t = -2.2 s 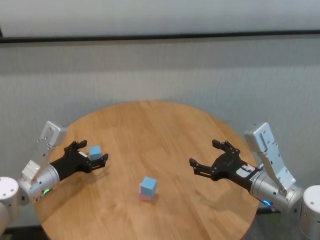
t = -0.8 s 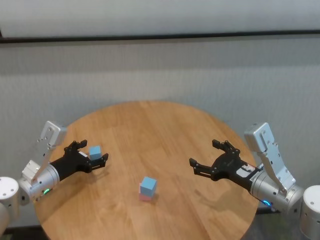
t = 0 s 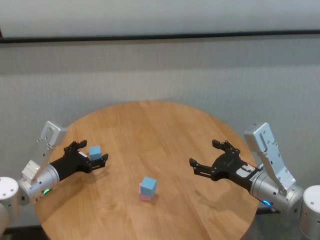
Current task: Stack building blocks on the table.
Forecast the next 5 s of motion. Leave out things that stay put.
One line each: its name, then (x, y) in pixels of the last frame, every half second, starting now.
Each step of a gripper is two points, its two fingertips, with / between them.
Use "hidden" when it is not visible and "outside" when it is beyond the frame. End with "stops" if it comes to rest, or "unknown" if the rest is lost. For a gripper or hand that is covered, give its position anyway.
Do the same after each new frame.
robot's left gripper: (87, 140)/(107, 153) (87, 140)/(107, 153) (84, 136)/(104, 149) (80, 134)/(101, 146) (84, 138)/(105, 150) (88, 141)/(109, 153) (87, 141)/(109, 152) (87, 144)/(109, 154) (88, 145)/(110, 156) (89, 147)/(110, 157) (91, 148)/(109, 157)

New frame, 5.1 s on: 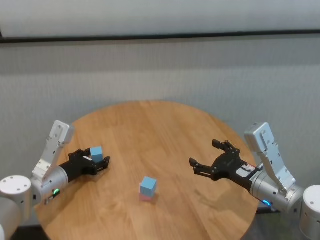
light blue cube: (97, 154) (97, 153) (97, 149) (101, 143) (114, 152) (126, 156) (136, 161) (142, 164) (147, 166) (147, 169) (148, 171)
robot's left gripper: (92, 148)/(108, 156) (94, 148)/(106, 154) (91, 139)/(103, 145) (98, 136)/(110, 144) (111, 141)/(122, 151) (125, 145)/(135, 156) (136, 152)/(145, 164) (142, 158)/(151, 170) (147, 156)/(156, 168) (148, 157)/(157, 169) (148, 160)/(157, 173)

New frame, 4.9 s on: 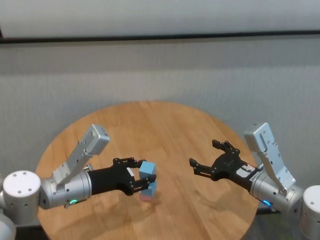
light blue cube: (147, 170) (148, 172) (149, 174) (150, 175) (149, 175) stops
robot's left gripper: (148, 160)/(157, 172) (148, 162)/(157, 174) (149, 163)/(158, 175) (150, 164)/(159, 176) (150, 165)/(158, 177) (148, 164)/(159, 178) (145, 152)/(160, 172) (139, 134)/(156, 156) stops

